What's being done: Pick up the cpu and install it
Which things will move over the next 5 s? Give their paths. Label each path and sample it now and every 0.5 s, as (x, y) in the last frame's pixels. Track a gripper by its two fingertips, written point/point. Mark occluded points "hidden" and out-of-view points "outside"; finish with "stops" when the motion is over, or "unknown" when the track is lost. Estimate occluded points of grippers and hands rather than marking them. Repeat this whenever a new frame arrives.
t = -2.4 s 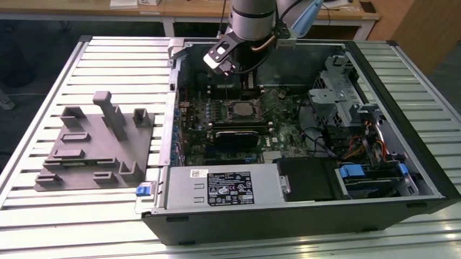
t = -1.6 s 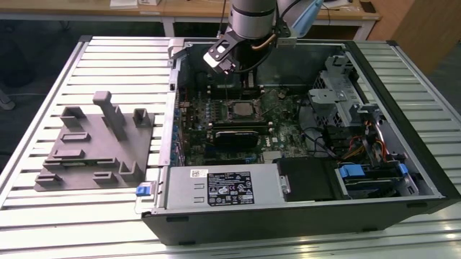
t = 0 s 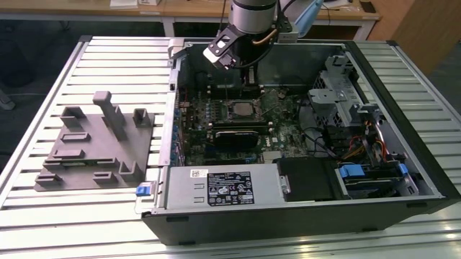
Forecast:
gripper: (245, 98)/(245, 98) (246, 97)/(246, 97) (246, 97)/(246, 97) (246, 96)/(246, 96) (246, 96)/(246, 96) (249, 96)/(249, 96) (251, 96)/(251, 96) (254, 96)/(254, 96) (259, 96)/(259, 96) (265, 96)/(265, 96) (271, 96)/(271, 96)

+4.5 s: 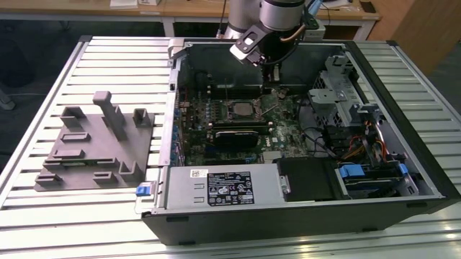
gripper: (265, 96)/(265, 96) (271, 96)/(271, 96) (278, 96)/(278, 96) (285, 96)/(284, 95) (284, 98)/(284, 98) (284, 100)/(284, 100) (284, 101)/(284, 101) (282, 101)/(282, 101) (279, 101)/(279, 101) (277, 101)/(277, 101) (275, 101)/(275, 101)

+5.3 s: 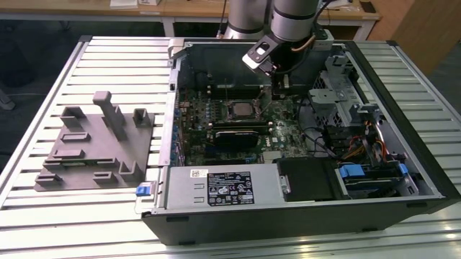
metal CPU socket load plate: (264, 100) (263, 100) (261, 99) (260, 99) (258, 99) (253, 102) (243, 109) stops
gripper: (274, 101)/(274, 101) (271, 101)/(271, 101) (269, 102)/(269, 101) (267, 102)/(267, 101) (265, 102)/(265, 101) (263, 102)/(262, 102) (261, 102)/(261, 102) stops

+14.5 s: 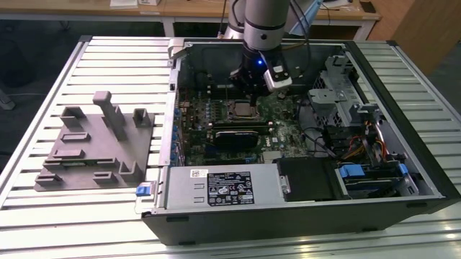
gripper: (253, 107)/(252, 107) (250, 108)/(249, 108) (246, 108)/(246, 108) (243, 109)/(243, 109) (240, 110)/(240, 110) (237, 111)/(237, 111) (234, 112)/(234, 112) stops

